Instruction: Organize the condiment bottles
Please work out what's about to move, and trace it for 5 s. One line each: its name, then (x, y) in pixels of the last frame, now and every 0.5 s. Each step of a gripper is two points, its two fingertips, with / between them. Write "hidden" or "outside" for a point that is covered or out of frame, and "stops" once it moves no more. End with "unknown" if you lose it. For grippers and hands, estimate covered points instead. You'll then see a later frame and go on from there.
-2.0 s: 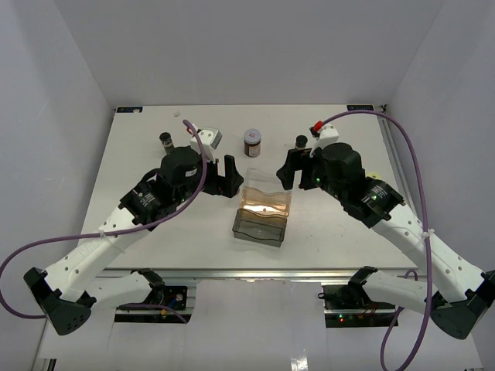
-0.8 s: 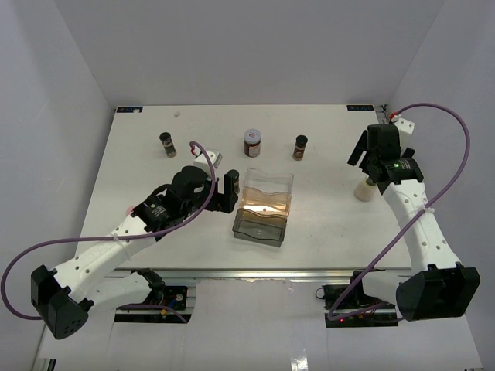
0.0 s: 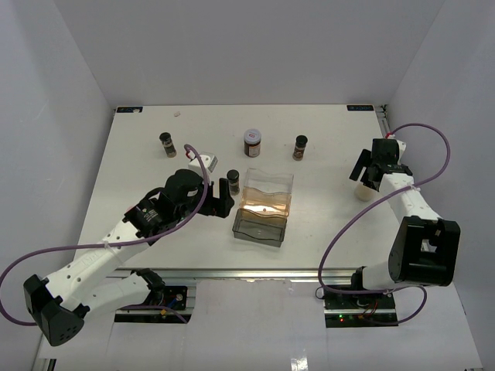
yellow-capped bottle: (367, 186) (343, 171) (318, 155) (291, 143) (274, 161) hidden hidden hidden (261, 178) stops
robot's left gripper: (209, 194)/(233, 201) (209, 195)/(233, 202) (207, 195)/(232, 202) (205, 194)/(230, 201) (203, 193)/(228, 199) (201, 192)/(226, 198) (201, 192)/(226, 197) (201, 192)/(226, 198) (201, 193)/(226, 198) (200, 194)/(225, 199) (198, 195)/(223, 202)
robot's right gripper: (359, 178)/(384, 189) (364, 180)/(378, 185) (347, 177)/(361, 180) (290, 140)/(304, 137) (271, 161)/(284, 157) (261, 172)/(273, 166) (257, 176)/(268, 170) (255, 178)/(269, 172) (256, 173)/(275, 165) (289, 141)/(310, 138) (296, 143)/(315, 141)

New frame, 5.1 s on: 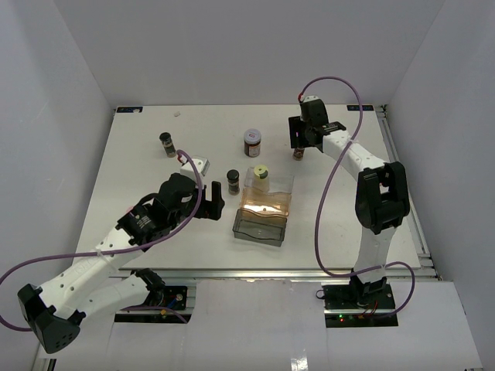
black-capped brown spice bottle: (300, 148) (300, 148) (294, 153) (284, 161) (262, 191) (255, 197) stops
robot's left gripper: (198, 195)/(223, 202) (198, 195)/(223, 202) (198, 195)/(223, 202) (194, 194)/(219, 198) (184, 197)/(207, 195) (183, 196)/(207, 195) (183, 197)/(207, 196) (183, 197)/(207, 196) (183, 197)/(207, 196) (183, 197)/(206, 196) (179, 194)/(203, 193)
robot's right gripper: (296, 142)/(315, 140) (295, 141)/(311, 138) (297, 141)/(308, 140) (286, 144)/(298, 140) (257, 185)/(267, 178) (249, 190)/(259, 183) (248, 191)/(257, 184) (246, 193)/(255, 186) (245, 196)/(257, 187) (241, 183)/(256, 173) (221, 169)/(235, 157)

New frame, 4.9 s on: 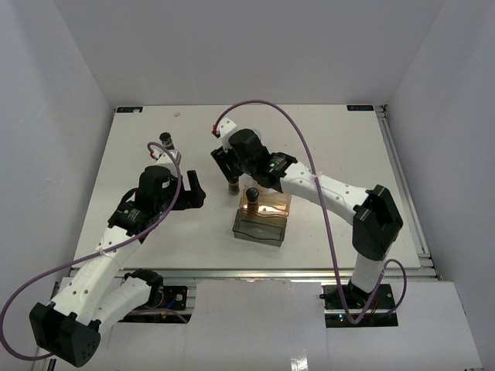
black-capped tan spice bottle: (234, 182) (234, 182) (234, 182) (234, 182) (244, 153) (273, 193) (271, 200) (269, 201) stops
robot's left gripper: (180, 194)/(204, 193) (178, 193)/(203, 193) (178, 193)/(202, 192) (178, 193)/(202, 192) (178, 194)/(203, 193) (180, 194)/(204, 193) (180, 194)/(204, 193) (180, 194)/(204, 193) (180, 194)/(204, 193) (180, 194)/(204, 193) (182, 184)/(206, 182)
robot's right gripper: (222, 166)/(237, 154) (224, 179)/(237, 168) (225, 183)/(236, 173) (228, 182)/(236, 174) (241, 151)/(253, 143) (270, 190)/(280, 183) (268, 199)/(278, 192) (264, 201)/(273, 194) (261, 200)/(271, 193) (260, 201)/(273, 193) (262, 201)/(280, 189)

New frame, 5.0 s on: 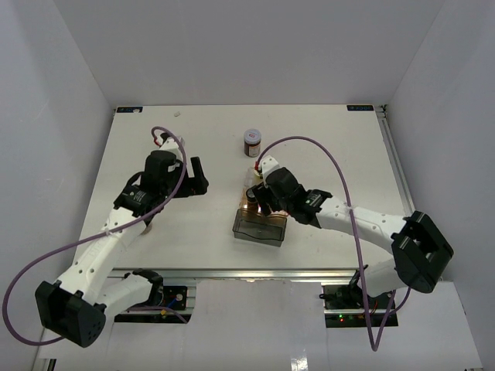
black-capped pepper bottle: (168, 145) (168, 145) (168, 145) (168, 145) (168, 145) (172, 150) (198, 175) (210, 203) (209, 212) stops
robot's left gripper: (182, 184)/(206, 182) (156, 147)/(178, 138) (160, 148)/(179, 141) (159, 140)/(177, 135) (160, 141)/(175, 137) (164, 147)/(175, 144) (194, 169)/(206, 168) (203, 197)/(215, 196) (203, 204)/(216, 203) (203, 206)/(215, 206) (198, 206)/(220, 204)
robot's right gripper: (262, 201)/(280, 189) (274, 186)/(294, 174) (283, 188)/(304, 175) (284, 187)/(306, 174) (286, 188)/(308, 175) (286, 187)/(308, 175) (286, 187)/(308, 175) (285, 192)/(308, 180) (284, 194)/(306, 183) stops

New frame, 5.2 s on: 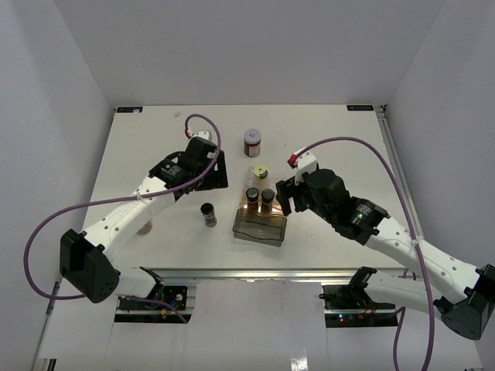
black-capped pepper bottle: (209, 215) (209, 215) (209, 215) (209, 215) (209, 215) (217, 205) (227, 193) hidden (285, 198) (284, 199) (282, 201)
robot's left gripper: (199, 183)/(223, 181) (151, 164)/(172, 154) (133, 164)/(155, 153) (134, 169)/(156, 158) (134, 170)/(156, 159) (134, 170)/(157, 159) (153, 176)/(174, 168) (156, 176)/(177, 169) stops
robot's right gripper: (277, 196)/(297, 184) (237, 191)/(254, 177) (205, 204)/(219, 188) (199, 214)/(212, 199) (202, 218)/(212, 205) (206, 213)/(214, 204) (247, 185)/(258, 175) (286, 197)/(297, 191) (284, 197)/(295, 190) (279, 197)/(290, 190) (279, 200)/(289, 194)

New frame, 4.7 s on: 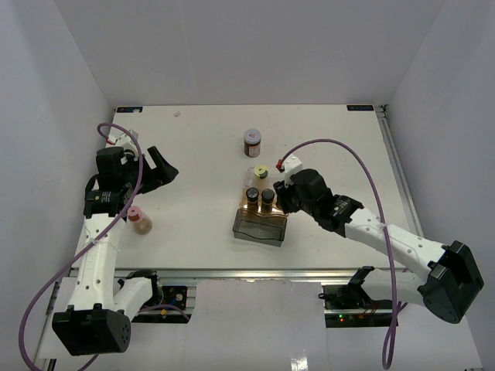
white-lidded dark jar: (252, 143) (252, 143) (252, 143) (252, 143) (252, 143) (252, 143) (252, 143) (252, 143) (252, 143) (261, 130) (278, 163)
robot's left gripper: (156, 178)/(177, 170) (156, 178)/(176, 170) (155, 178)/(175, 170) (155, 178)/(175, 170) (166, 183)/(184, 176) (170, 185)/(187, 178) (172, 184)/(189, 177) stops
robot's right gripper: (278, 198)/(289, 191) (279, 202)/(289, 196) (278, 202)/(290, 196) (278, 203)/(292, 195) (266, 166)/(286, 156) (240, 136)/(262, 126) (245, 144)/(266, 134) (246, 143)/(262, 135) (247, 142)/(261, 135) (254, 130)/(269, 122) (274, 161)/(290, 150)

